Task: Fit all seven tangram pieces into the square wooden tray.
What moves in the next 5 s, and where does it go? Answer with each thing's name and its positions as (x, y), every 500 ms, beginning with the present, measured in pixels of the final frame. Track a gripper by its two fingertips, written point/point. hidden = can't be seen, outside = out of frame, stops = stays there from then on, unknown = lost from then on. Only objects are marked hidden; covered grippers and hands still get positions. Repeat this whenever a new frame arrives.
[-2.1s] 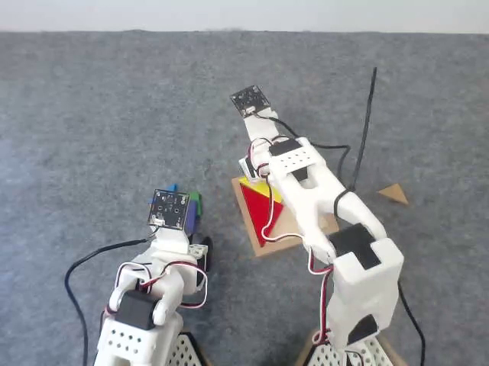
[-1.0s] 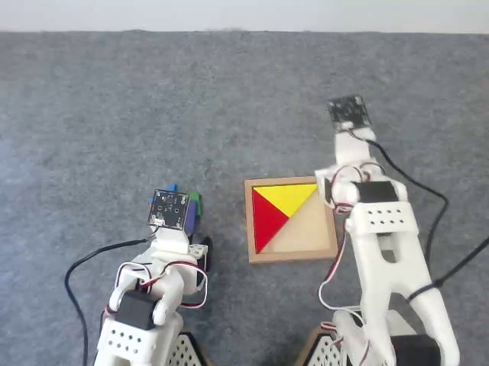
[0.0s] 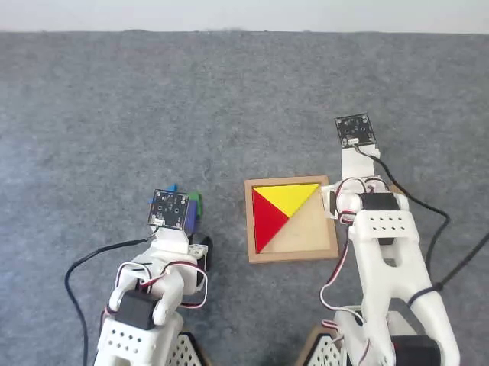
orange parallelogram: hidden hidden hidden (167, 222) (167, 222) (167, 222) (167, 222) (165, 224) (163, 225) (149, 226) (136, 227)
left gripper: (188, 238)/(207, 238) (188, 238)/(207, 238) (193, 238)/(212, 240) (190, 236)/(210, 239) (166, 229)/(187, 231) (141, 222)/(165, 223) (131, 218)/(155, 219) (144, 219)/(165, 222) (157, 220)/(175, 225) (143, 219)/(165, 225) (130, 218)/(155, 226)
right gripper: (348, 204)/(358, 202) (360, 207)/(370, 206) (369, 218)/(379, 218) (377, 237)/(387, 236) (375, 241)/(385, 240) (373, 245)/(383, 244) stops

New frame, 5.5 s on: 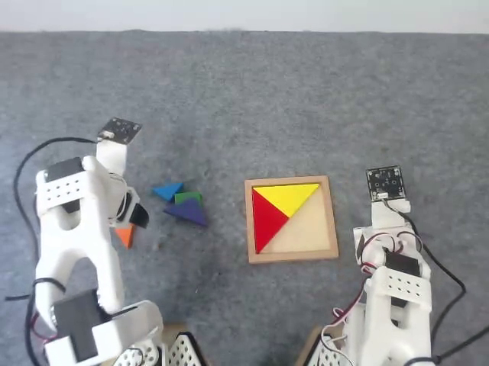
orange parallelogram: (122, 229) (123, 229) (124, 229) (131, 225) (158, 196) (148, 186) (121, 197) (132, 201) (132, 203) (130, 206) (129, 210)
left gripper: (117, 217)/(145, 226) (115, 221)/(141, 228) (118, 229)/(144, 236) (125, 222)/(142, 228) (153, 187)/(167, 193) (143, 177)/(158, 183) (114, 190)/(129, 195) (125, 197)/(149, 206) (124, 191)/(154, 198) (121, 194)/(150, 202) (120, 200)/(145, 209)

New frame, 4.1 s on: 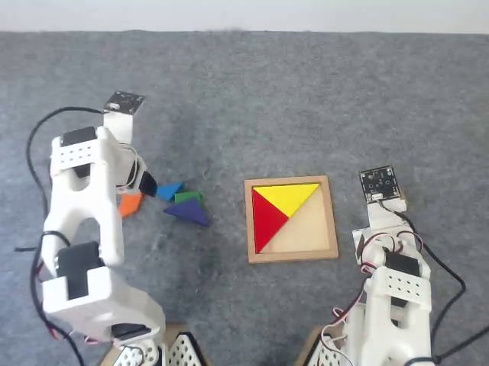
orange parallelogram: (131, 203) (130, 207) (128, 210) (128, 213) hidden hidden (313, 204) stops
left gripper: (122, 189)/(154, 196) (121, 195)/(149, 203) (120, 201)/(144, 210) (148, 204)/(169, 213) (221, 200)/(239, 211) (294, 197)/(309, 208) (307, 195)/(326, 208) (267, 169)/(290, 177) (223, 150)/(248, 155) (190, 174)/(213, 176) (161, 172)/(186, 170)
right gripper: (371, 247)/(381, 246) (371, 247)/(381, 246) (371, 247)/(381, 246) (374, 247)/(384, 246) (380, 248)/(389, 248) (385, 249)/(395, 249) (387, 249)/(397, 249) (385, 250)/(395, 249) (380, 250)/(390, 249) (357, 238)/(367, 235) (332, 219)/(341, 215)

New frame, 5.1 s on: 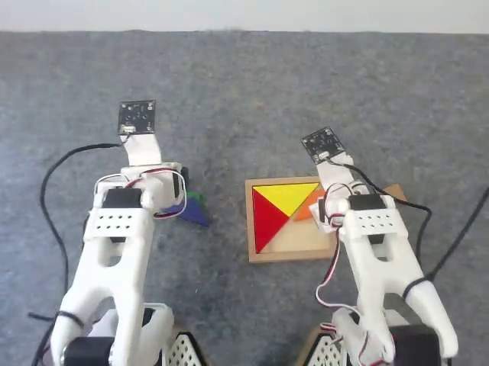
left gripper: (161, 172)/(186, 170) (161, 172)/(186, 170) (161, 168)/(186, 165) (161, 168)/(186, 165) (161, 168)/(186, 165) (161, 170)/(185, 169) (159, 183)/(183, 184) (158, 195)/(181, 200) (158, 205)/(180, 213) (164, 204)/(188, 214) (171, 204)/(195, 215)
right gripper: (332, 218)/(341, 213) (335, 212)/(344, 208) (331, 201)/(340, 197) (321, 207)/(330, 202) (311, 213)/(320, 208) (307, 219)/(316, 214) (327, 226)/(336, 222) (346, 233)/(356, 229) (362, 238)/(372, 235) (364, 241)/(374, 238) (366, 244)/(376, 241)

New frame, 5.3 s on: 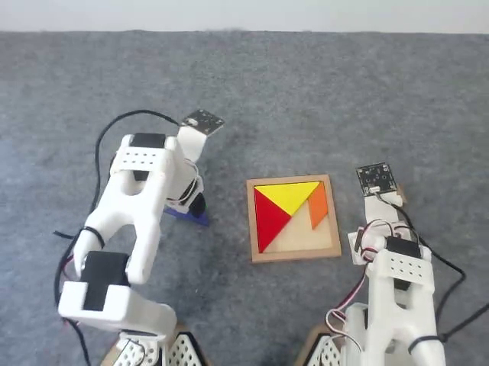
left gripper: (175, 204)/(199, 216) (170, 193)/(196, 202) (166, 182)/(192, 189) (163, 179)/(190, 183) (164, 183)/(191, 187) (165, 187)/(192, 191) stops
right gripper: (367, 246)/(377, 243) (367, 246)/(377, 243) (367, 246)/(377, 243) (386, 223)/(397, 216) (400, 209)/(410, 194) (404, 206)/(413, 183) (387, 202)/(392, 181) (390, 200)/(394, 184) (390, 194)/(394, 181) (368, 187)/(370, 173) (324, 201)/(319, 189)

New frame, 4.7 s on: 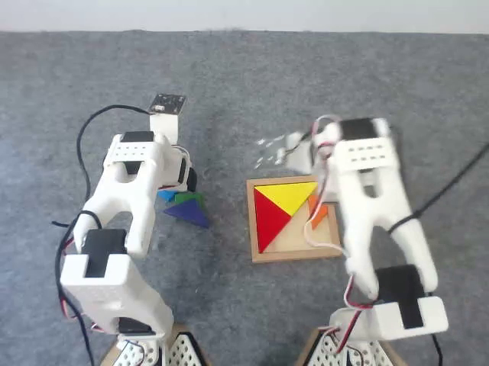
right gripper: (336, 191)/(335, 177) (316, 207)/(309, 197) (321, 204)/(307, 188) (361, 211)/(371, 198) (342, 212)/(355, 199) (342, 215)/(356, 201) (336, 220)/(350, 204) (341, 220)/(355, 205) (344, 209)/(356, 196) (342, 211)/(353, 198) (339, 212)/(350, 199)

